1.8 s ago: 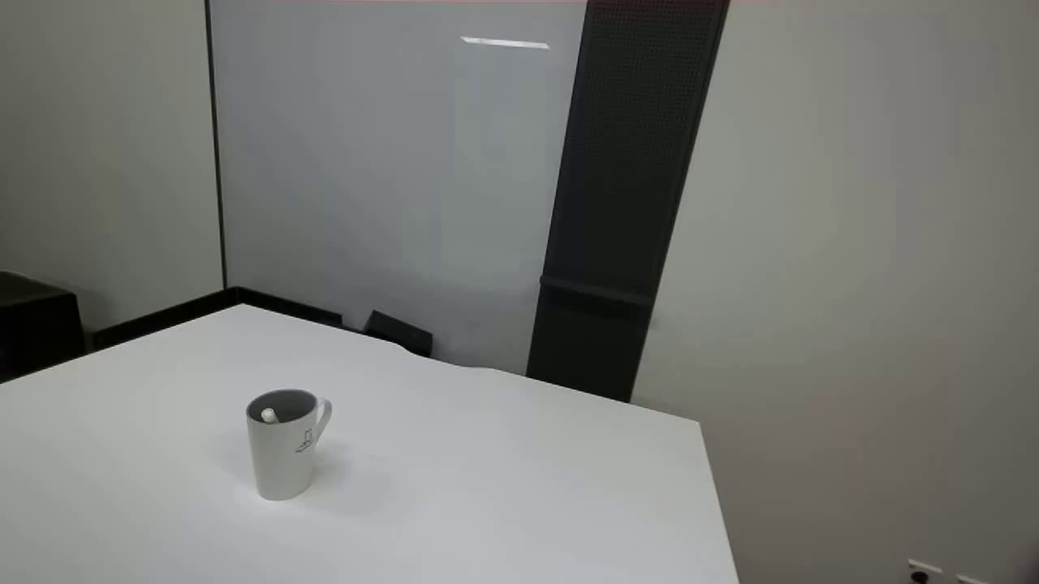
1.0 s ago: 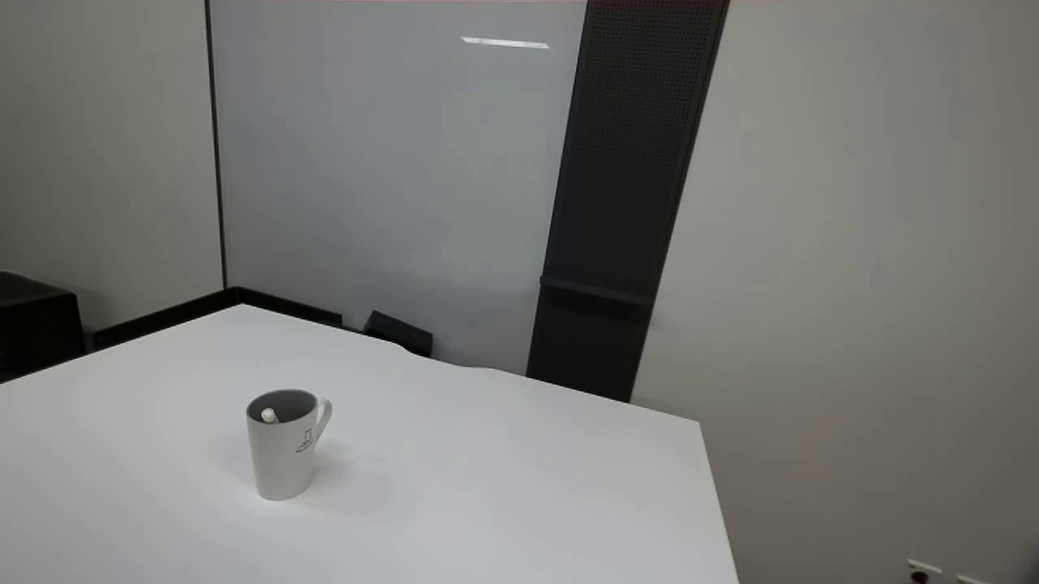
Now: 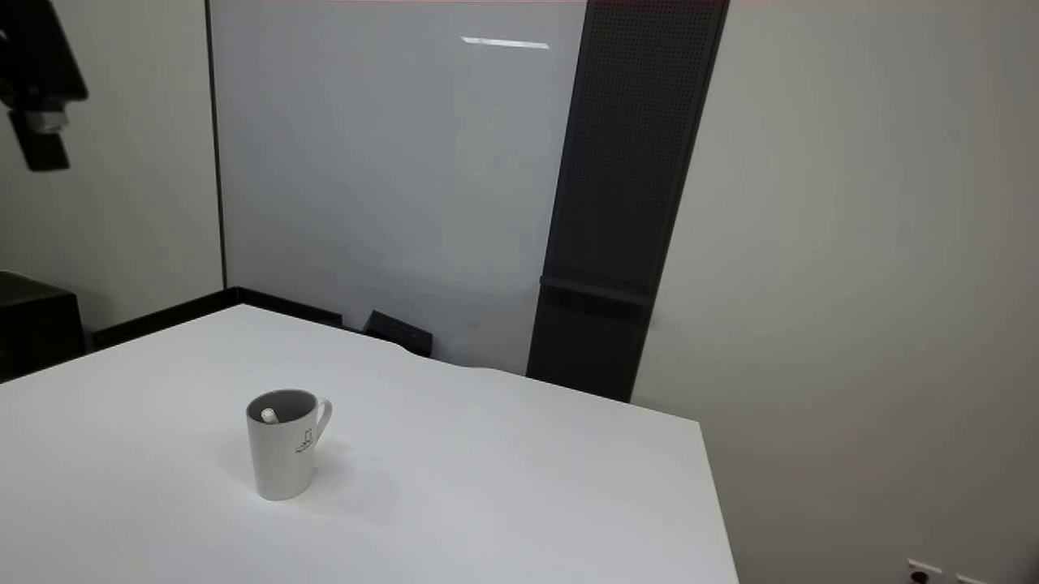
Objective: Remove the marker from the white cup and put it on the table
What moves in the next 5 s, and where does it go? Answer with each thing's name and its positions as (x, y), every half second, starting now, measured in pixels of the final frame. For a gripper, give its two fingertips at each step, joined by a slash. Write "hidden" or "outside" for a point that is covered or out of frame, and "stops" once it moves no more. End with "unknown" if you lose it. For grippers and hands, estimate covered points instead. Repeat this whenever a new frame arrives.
gripper: (41, 164)/outside (242, 139)/(132, 151) (275, 132)/(169, 146) (271, 143)/(169, 159) (264, 216)/(174, 231) (263, 325)/(174, 339) (281, 373)/(196, 388) (304, 384)/(221, 400) (306, 383)/(224, 399) (296, 367)/(217, 383) (297, 382)/(218, 399)

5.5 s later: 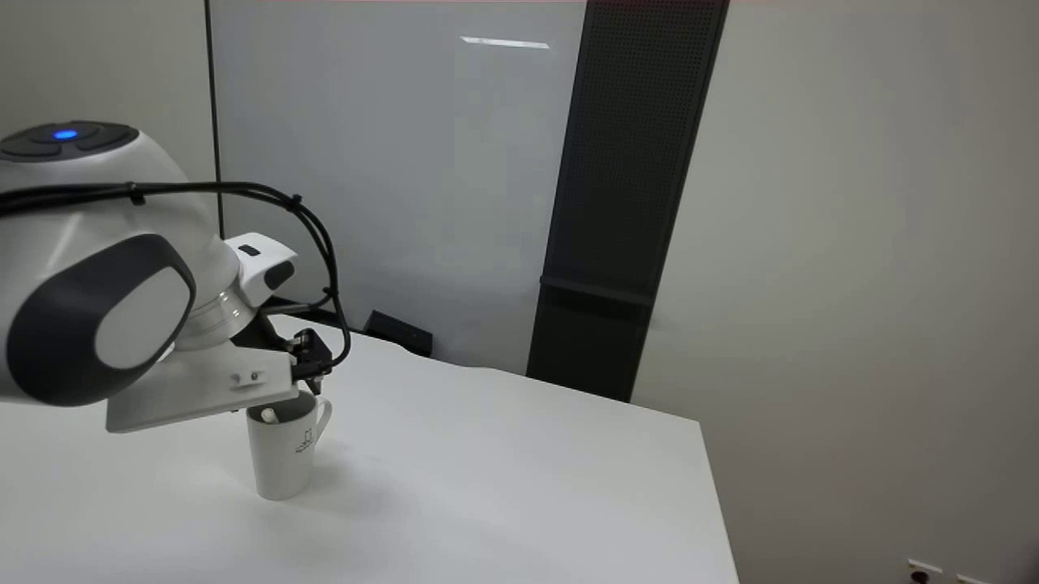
marker pen: (283, 448) (283, 448) (283, 448) (289, 446) hidden hidden (313, 438) (316, 419) (320, 386) (324, 353) (298, 339)
white mug: (286, 443) (286, 443) (287, 443) (294, 442) (313, 438) stops
gripper: (315, 387)/(240, 402) (316, 388)/(244, 403) (313, 399)/(241, 414) (304, 406)/(253, 417) (292, 405)/(271, 410) (294, 401)/(274, 406) (304, 397)/(285, 401) (310, 383)/(291, 387) (320, 355)/(302, 359) (322, 314)/(304, 317) (309, 273)/(291, 278)

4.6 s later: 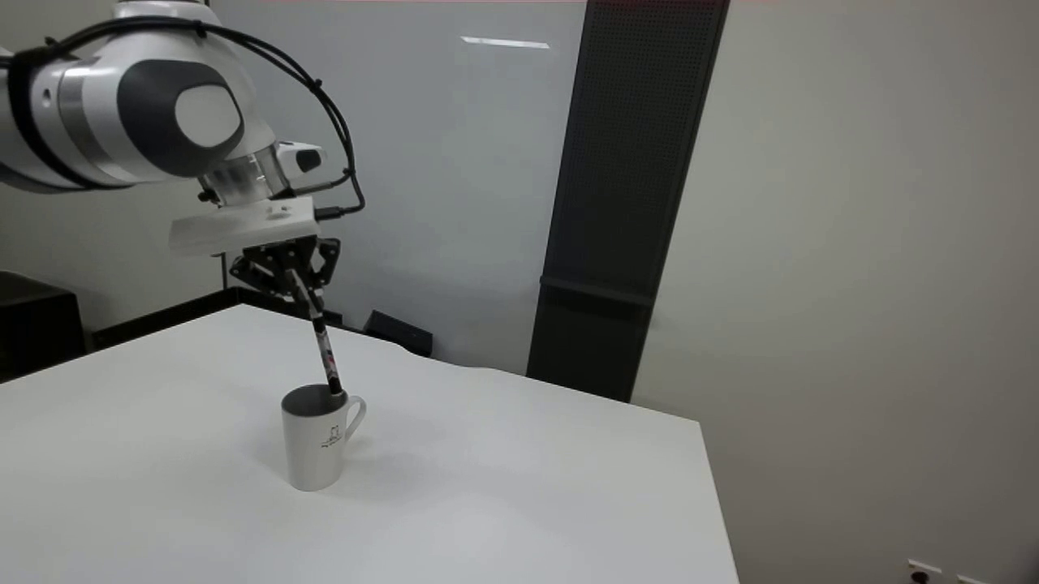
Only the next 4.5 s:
marker pen: (325, 346) (291, 337) (250, 357) (201, 450) (172, 531) (155, 576) hidden hidden hidden (274, 582)
gripper: (323, 304)/(305, 308) (299, 271)/(281, 277) (247, 299)/(225, 305) (209, 387)/(183, 392) (197, 463)/(169, 467) (183, 535)/(155, 534) (182, 570)/(155, 567) (223, 571)/(199, 567) (275, 569)/(254, 565) (301, 561)/(277, 559)

